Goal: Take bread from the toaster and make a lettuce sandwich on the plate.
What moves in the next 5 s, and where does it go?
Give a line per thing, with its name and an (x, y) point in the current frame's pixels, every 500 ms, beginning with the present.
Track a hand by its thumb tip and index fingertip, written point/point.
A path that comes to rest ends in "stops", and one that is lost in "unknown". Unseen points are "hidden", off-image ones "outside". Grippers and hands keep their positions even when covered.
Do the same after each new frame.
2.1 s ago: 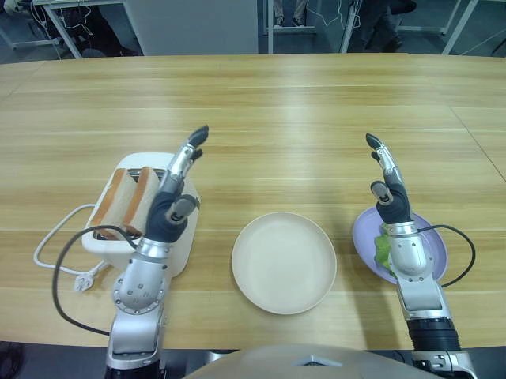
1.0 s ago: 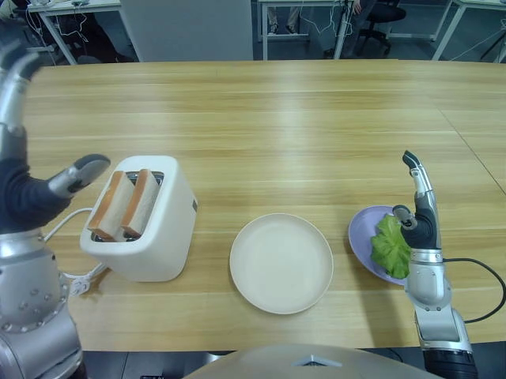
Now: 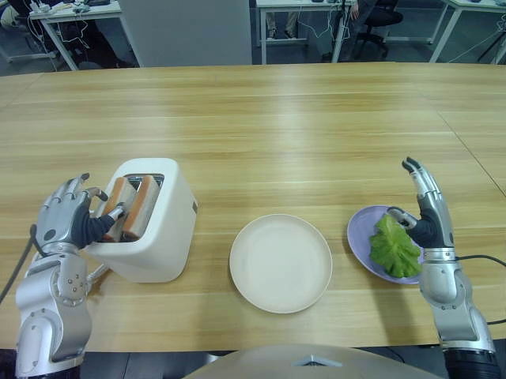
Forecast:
white bread slice: (116, 212) (103, 192) (78, 156) (122, 96) (264, 219) (274, 237) (284, 255) (292, 269) stops
green lettuce leaf: (393, 247) (393, 247) (395, 248) (386, 238) (396, 223) (368, 223) (340, 223) (313, 227) (290, 246) (282, 265) (287, 262)
purple plate: (395, 244) (395, 244) (395, 244) (385, 238) (391, 238) (392, 238) (393, 238) (395, 239) stops
hand on the left: (126, 207)/(107, 198) (102, 179)/(86, 169) (67, 142)/(50, 131) (110, 80)/(93, 57) (268, 200)/(265, 186) (267, 198)/(261, 168) (267, 196)/(257, 150) (250, 188)/(230, 129) (181, 169)/(137, 118) (171, 191)/(139, 169) (157, 187)/(139, 177)
hand on the right: (388, 210)/(403, 163) (393, 227)/(407, 188) (397, 247)/(404, 212) (397, 253)/(402, 218) (413, 219)/(410, 202) (384, 216)/(381, 201) (355, 213)/(352, 199) (324, 215)/(321, 204) (293, 238)/(288, 230) (286, 255)/(281, 247) (293, 251)/(289, 241)

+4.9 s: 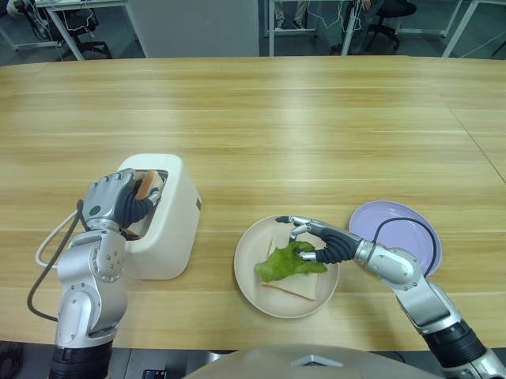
white bread slice: (292, 269) (292, 269) (292, 269) (292, 269) (292, 269) (292, 269) (292, 269) (292, 269) (298, 278) (304, 281) (308, 275)
white bread slice: (145, 206) (143, 193) (142, 180) (141, 172) (145, 157) (153, 137) (246, 199) (286, 244) (293, 258) (297, 265) (303, 261)
green lettuce leaf: (289, 263) (278, 257) (286, 266) (294, 273) (296, 267) (295, 252) (295, 252) (295, 252) (301, 260) (307, 264) (311, 257)
beige plate: (288, 266) (288, 266) (288, 266) (288, 266) (288, 266) (288, 266) (288, 266) (288, 266) (294, 275) (300, 278) (304, 272)
purple plate: (398, 240) (398, 240) (398, 240) (398, 240) (398, 240) (398, 240) (398, 240) (398, 240) (405, 245) stops
hand on the left: (158, 190)/(140, 182) (151, 171)/(135, 159) (144, 156)/(128, 144) (141, 149)/(125, 137) (145, 135)/(126, 118) (153, 117)/(131, 92) (259, 178)/(253, 157) (304, 227)/(312, 210) (309, 240)/(319, 230) (315, 247)/(321, 237) (323, 232)/(326, 220)
hand on the right: (296, 251)/(291, 241) (283, 249)/(280, 244) (288, 261)/(283, 257) (295, 261)/(290, 253) (295, 252)/(291, 232) (292, 237)/(289, 200) (348, 184)/(342, 130) (410, 301)/(315, 235) (357, 304)/(288, 257) (329, 308)/(281, 274) (330, 306)/(289, 277)

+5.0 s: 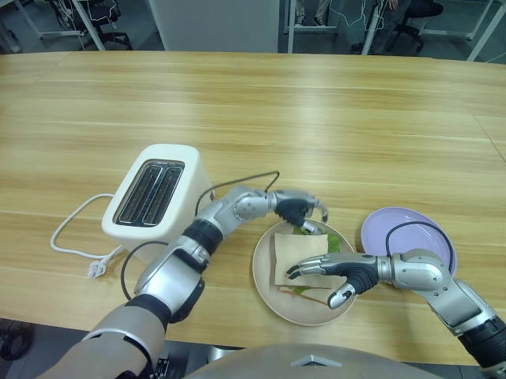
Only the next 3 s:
white bread slice: (308, 275) (300, 246) (296, 230) (292, 224) (288, 218) (283, 183) (287, 171)
white bread slice: (303, 261) (293, 232) (285, 216) (280, 210) (276, 205) (271, 170) (276, 159)
green lettuce leaf: (311, 257) (302, 229) (297, 214) (293, 209) (289, 204) (284, 171) (288, 160)
beige plate: (304, 272) (296, 243) (291, 227) (287, 222) (283, 216) (277, 181) (282, 169)
purple plate: (408, 247) (399, 241) (399, 241) (399, 241) (399, 241) (394, 236) (399, 240)
hand on the left: (323, 232)/(326, 220) (300, 175)/(313, 130) (251, 181)/(255, 146) (256, 221)/(260, 198) (261, 262)/(266, 249) (253, 215)/(257, 204) (273, 215)/(272, 185)
hand on the right: (330, 306)/(289, 277) (308, 271)/(277, 243) (306, 216)/(289, 189) (306, 243)/(293, 224) (305, 269)/(298, 258) (300, 227)/(294, 217) (293, 214)/(291, 183)

